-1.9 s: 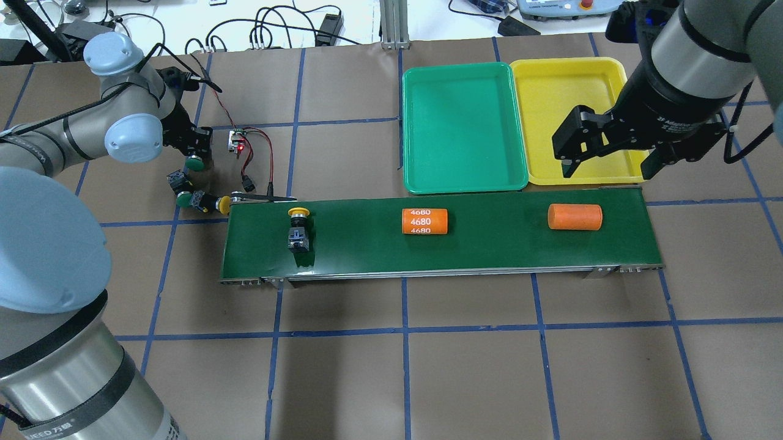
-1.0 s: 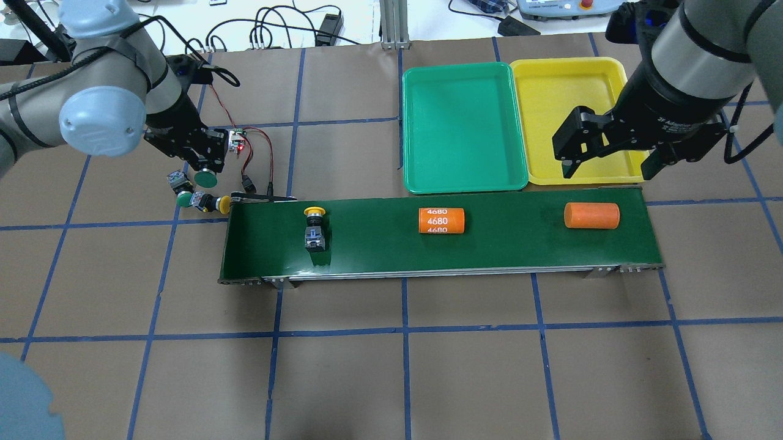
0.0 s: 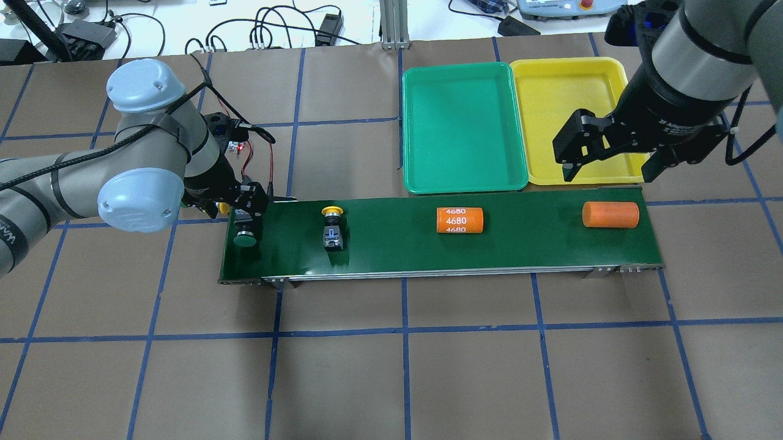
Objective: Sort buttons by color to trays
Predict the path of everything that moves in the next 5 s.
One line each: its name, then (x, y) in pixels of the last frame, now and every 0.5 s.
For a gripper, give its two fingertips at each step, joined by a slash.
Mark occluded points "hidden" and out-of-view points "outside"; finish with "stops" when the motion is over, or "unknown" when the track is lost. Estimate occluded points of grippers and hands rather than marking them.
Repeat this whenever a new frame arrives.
yellow push button: (333, 229) (342, 229) (351, 228) (360, 227) (368, 227) (377, 227) (384, 227) (393, 226) (402, 226) (411, 226) (420, 225)
green push button: (245, 227) (254, 225) (263, 225) (272, 225) (281, 224) (289, 224) (296, 224) (305, 224) (314, 223) (323, 222) (332, 222)
green push button: hidden (181, 188) (181, 188) (181, 188) (181, 188) (181, 189) (180, 181) (187, 177) (215, 215) (235, 237) (244, 239)
plain orange cylinder: (611, 214) (620, 214) (630, 213) (639, 213) (651, 213) (668, 222) (676, 260) (687, 260) (700, 260) (711, 260) (715, 260)
orange cylinder marked 4680: (460, 220) (470, 220) (478, 219) (487, 219) (496, 219) (504, 219) (513, 218) (522, 218) (532, 224) (541, 226) (549, 224)
robot's left gripper: (218, 215)/(256, 219) (174, 172)/(221, 173) (133, 163)/(179, 159) (144, 168)/(186, 164) (153, 178)/(193, 172) (167, 190)/(197, 184) (167, 176)/(187, 173) (190, 172)/(212, 171) (223, 221)/(245, 223) (230, 231)/(251, 233) (229, 227)/(258, 230)

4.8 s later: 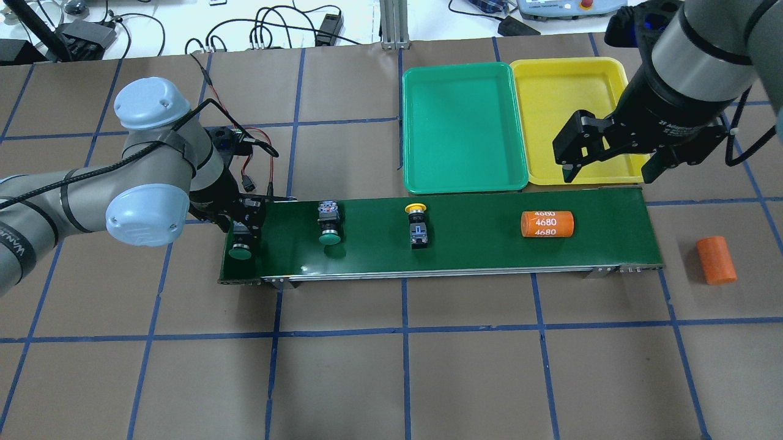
yellow push button: (417, 225) (425, 225) (433, 225) (440, 225) (449, 225) (457, 224) (465, 224) (474, 224) (483, 222) (492, 222) (501, 222)
green push button: (329, 222) (337, 222) (345, 221) (352, 221) (361, 221) (368, 221) (377, 220) (386, 220) (394, 220) (403, 219) (411, 219)
green push button: (241, 240) (250, 237) (258, 236) (267, 236) (275, 236) (283, 236) (290, 235) (299, 235) (308, 235) (317, 235) (326, 234)
yellow push button: hidden hidden (212, 203) (212, 203) (212, 203) (212, 203) (212, 203) (204, 197) (180, 170) (199, 180) (218, 196)
orange cylinder marked 4680: (547, 224) (555, 224) (564, 224) (571, 224) (580, 223) (589, 222) (597, 222) (606, 221) (616, 221) (625, 221) (634, 220)
robot's left gripper: (230, 229)/(255, 232) (225, 215)/(267, 219) (189, 181)/(235, 180) (156, 184)/(200, 169) (167, 200)/(205, 178) (181, 210)/(217, 188) (188, 215)/(222, 192) (193, 205)/(212, 195) (167, 169)/(188, 165) (179, 166)/(200, 167) (214, 187)/(233, 193)

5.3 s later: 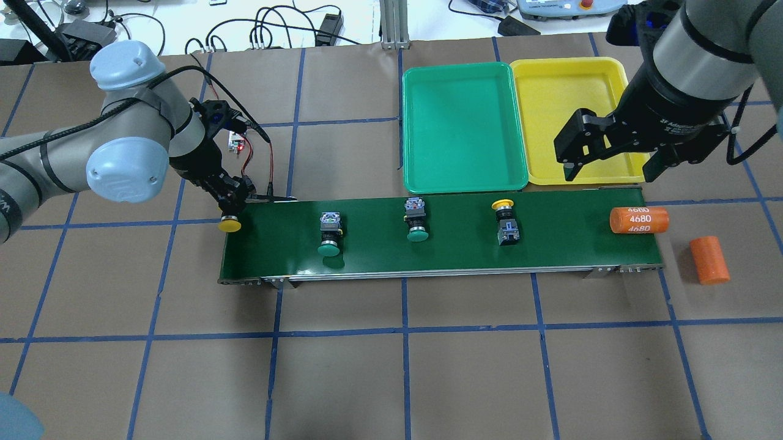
yellow push button: (507, 221) (515, 221) (524, 221) (534, 220) (543, 221) (548, 221) (556, 183) (603, 133) (616, 120) (618, 126) (614, 130)
green push button: (416, 219) (425, 219) (433, 219) (443, 218) (453, 218) (460, 218) (469, 218) (478, 216) (487, 216) (496, 216) (504, 215)
green push button: (330, 233) (339, 233) (347, 233) (356, 233) (366, 232) (373, 232) (383, 232) (392, 232) (400, 231) (409, 231) (418, 231)
yellow push button: (230, 213) (239, 226) (251, 227) (261, 225) (269, 224) (278, 224) (286, 224) (295, 224) (304, 222) (312, 222) (320, 222)
plain orange cylinder: (710, 260) (710, 260) (710, 260) (737, 271) (781, 290) hidden (782, 295) hidden hidden hidden hidden
orange cylinder marked 4680: (640, 220) (648, 219) (661, 219) (696, 225) stops
robot's left gripper: (223, 200)/(241, 208) (234, 212)/(251, 221) (233, 202)/(261, 217) (205, 181)/(246, 194) (153, 171)/(209, 176) (134, 193)/(198, 190) (139, 201)/(203, 198) (155, 210)/(218, 209) (163, 201)/(224, 201) stops
robot's right gripper: (570, 174)/(643, 175) (575, 176)/(647, 175) (548, 187)/(609, 186) (533, 194)/(587, 193) (524, 221)/(572, 220) (537, 229)/(557, 228) (549, 185)/(566, 185) (595, 133)/(611, 134) (609, 121)/(624, 121) (611, 126)/(636, 126) (610, 125)/(655, 126)

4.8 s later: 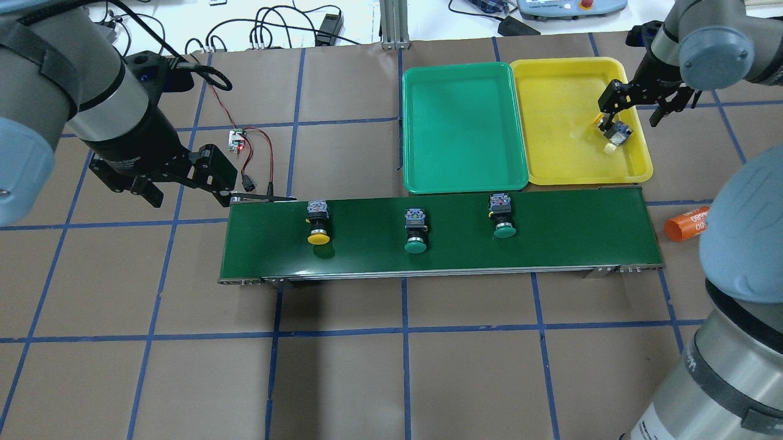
green push button: (502, 215) (510, 215) (519, 215) (527, 215) (533, 211) (530, 178) (518, 141) (504, 139) stops
green push button: (416, 231) (424, 230) (432, 230) (440, 230) (449, 229) (457, 229) (465, 229) (474, 229) (482, 229) (491, 227) (498, 227)
yellow push button: (318, 222) (326, 222) (334, 222) (343, 221) (351, 221) (358, 221) (366, 221) (375, 220) (383, 220) (392, 220) (400, 220)
robot's right gripper: (608, 122)/(651, 122) (597, 154)/(645, 155) (530, 192)/(577, 192) (511, 203)/(557, 203) (519, 208)/(547, 208) (519, 172)/(539, 171) (506, 127)/(525, 127) (501, 128)/(521, 128) (503, 128)/(549, 127) (518, 184)/(568, 183) (507, 216)/(554, 217)

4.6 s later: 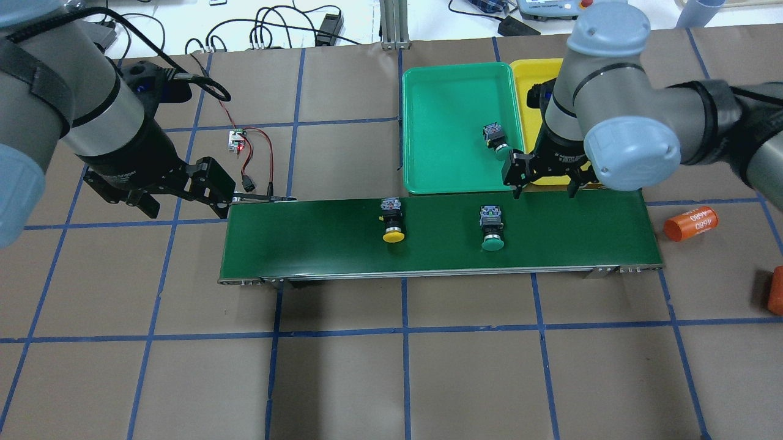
green push button: (492, 227) (498, 227) (505, 227) (512, 227) (499, 203) (482, 175) (466, 148) stops
yellow push button: (393, 220) (401, 220) (409, 219) (417, 219) (425, 218) (434, 218) (442, 218) (450, 218) (458, 217) (466, 216) (476, 216)
robot's right gripper: (518, 191)/(568, 190) (503, 217)/(550, 218) (490, 218)/(533, 219) (499, 220)/(522, 220) (497, 179)/(518, 180) (481, 128)/(500, 128) (477, 128)/(512, 128) (521, 132)/(571, 129) (550, 176)/(604, 174) (543, 193)/(595, 192) (539, 207)/(587, 206)

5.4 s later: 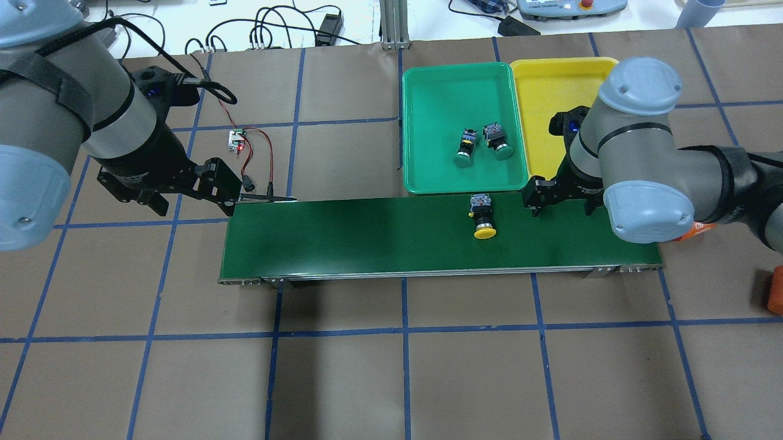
yellow push button: (482, 216) (491, 216) (501, 216) (511, 216) (520, 206) (551, 142) (558, 105) (557, 94) (554, 105) stops
robot's right gripper: (536, 210)/(584, 209) (505, 214)/(553, 215) (487, 214)/(534, 216) (491, 220)/(529, 221) (511, 208)/(528, 209) (545, 142)/(561, 142) (554, 112)/(568, 109) (555, 100)/(566, 91) (558, 106)/(585, 83) (567, 105)/(608, 82) (545, 130)/(603, 114)

